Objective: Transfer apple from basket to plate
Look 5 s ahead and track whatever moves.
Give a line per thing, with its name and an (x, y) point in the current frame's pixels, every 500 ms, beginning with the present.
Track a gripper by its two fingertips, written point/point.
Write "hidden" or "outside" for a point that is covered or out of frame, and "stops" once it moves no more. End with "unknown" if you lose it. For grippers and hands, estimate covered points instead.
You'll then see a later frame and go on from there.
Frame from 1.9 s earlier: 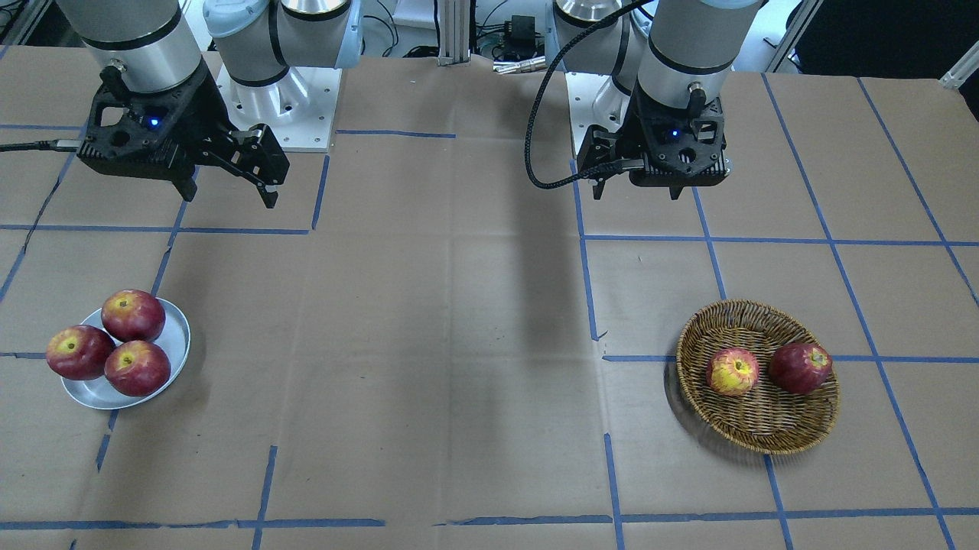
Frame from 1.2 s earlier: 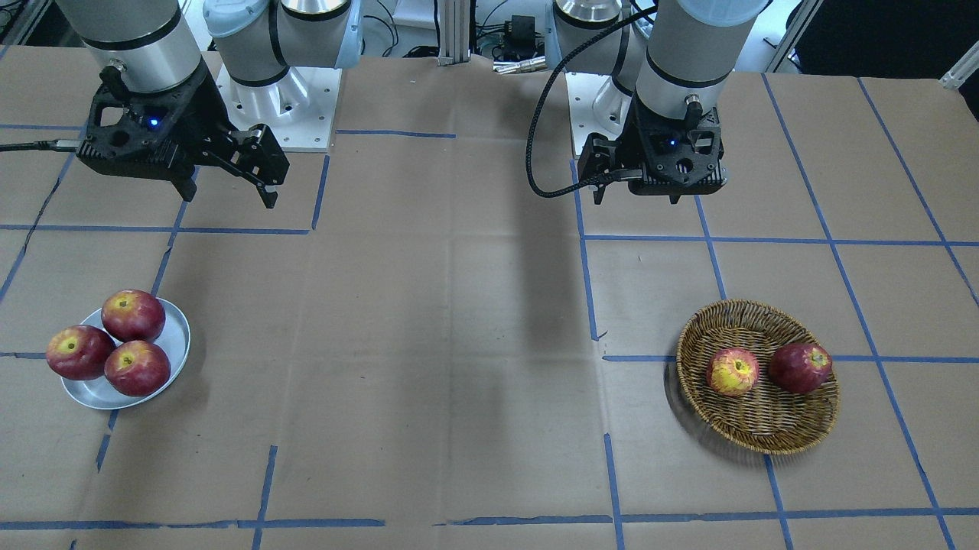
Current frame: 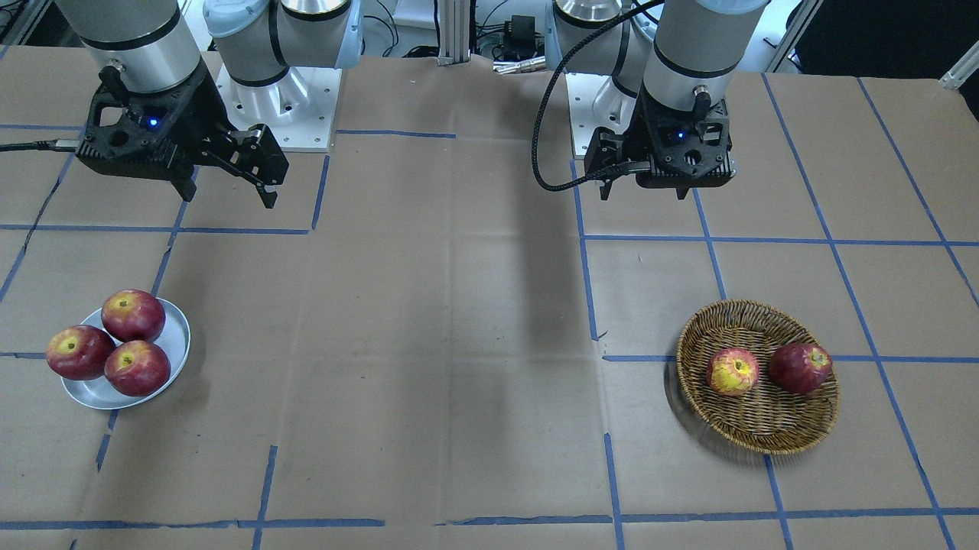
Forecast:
yellow-red apple: (733, 371) (733, 371) (733, 371) (733, 371) (733, 371) (734, 371) (736, 370) (729, 369) (625, 356) (530, 347) (484, 357)
robot's left gripper: (676, 195)/(607, 195) (699, 206)/(629, 202) (785, 259)/(715, 250) (792, 346)/(729, 336) (784, 370)/(726, 362) (769, 376)/(714, 369) (753, 379)/(702, 372) (753, 373)/(717, 369) (682, 353)/(642, 353) (538, 340)/(500, 345) (477, 352)/(440, 356)

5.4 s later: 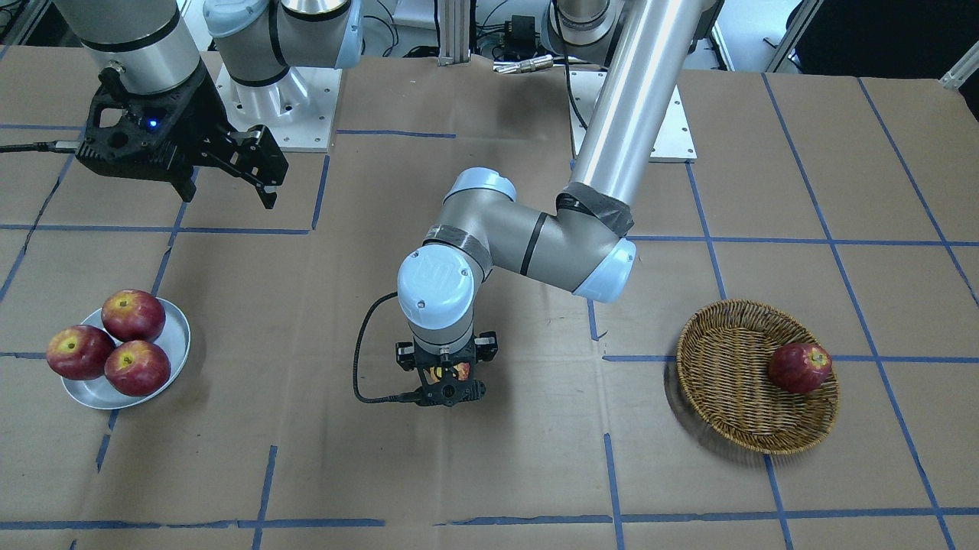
robot's left gripper: (468, 363)/(433, 368) (472, 359)/(419, 365) (479, 344)/(420, 351) (588, 289)/(519, 290) (679, 201)/(607, 196) (679, 165)/(609, 159) (705, 169)/(633, 170) (694, 170)/(623, 170) (660, 171)/(592, 164) stops
robot's right gripper: (269, 203)/(195, 196) (269, 203)/(195, 196) (269, 203)/(195, 196) (271, 202)/(197, 196) (278, 214)/(204, 206) (400, 272)/(329, 262) (476, 314)/(413, 305) (477, 350)/(419, 342) (475, 363)/(420, 357) (470, 365)/(426, 359) (462, 368)/(426, 364)

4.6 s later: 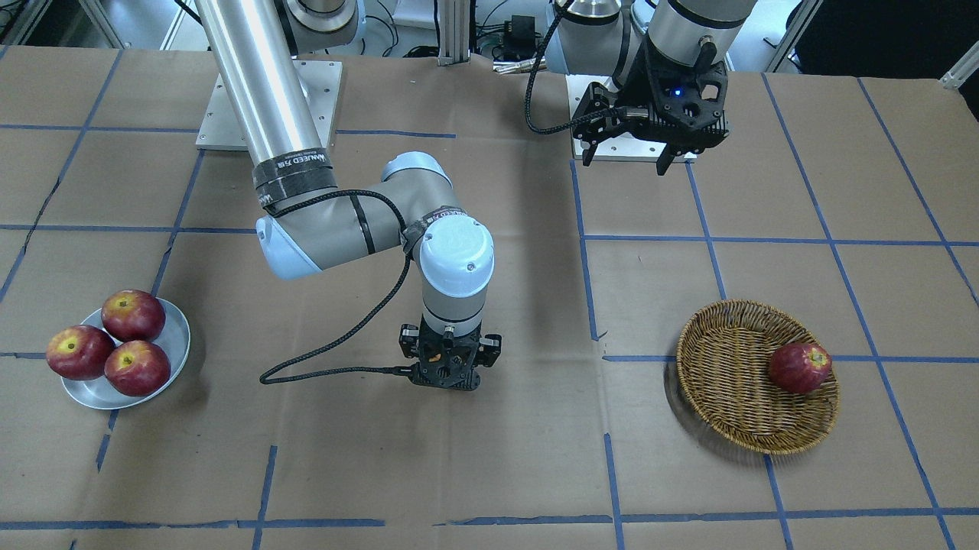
yellow-red apple: hidden (434, 362) (298, 341) (168, 322) (110, 318) (72, 318) (83, 323) (94, 328) stops
robot's right gripper: (469, 365)/(427, 360) (460, 368)/(425, 363) (353, 341)/(311, 337) (181, 316)/(134, 317) (100, 302)/(57, 305) (109, 321)/(69, 324) (118, 329)/(78, 332) (120, 330)/(64, 334) (114, 316)/(45, 320) (151, 257)/(80, 257) (236, 191)/(163, 183)

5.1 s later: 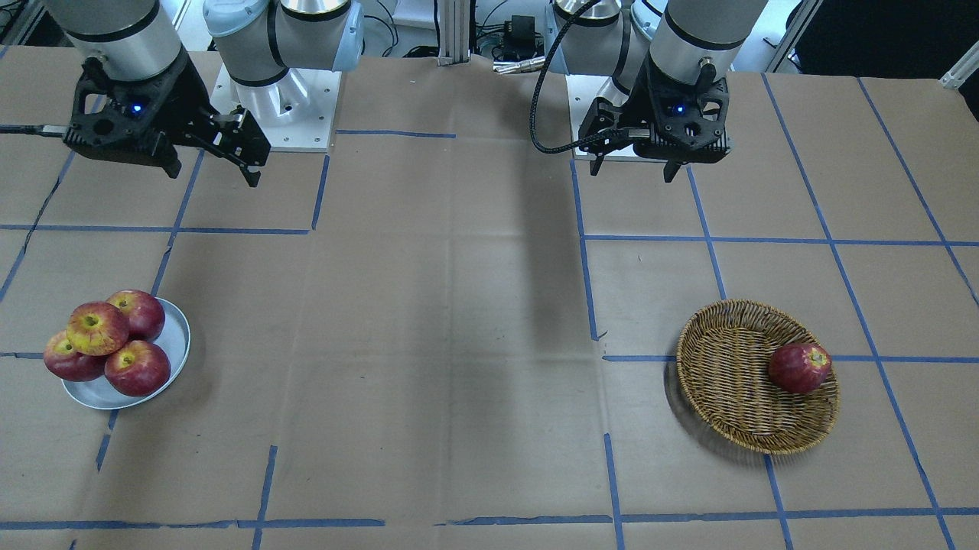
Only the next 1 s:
robot's right gripper: (253, 181)/(181, 173) (271, 184)/(198, 176) (269, 197)/(195, 189)

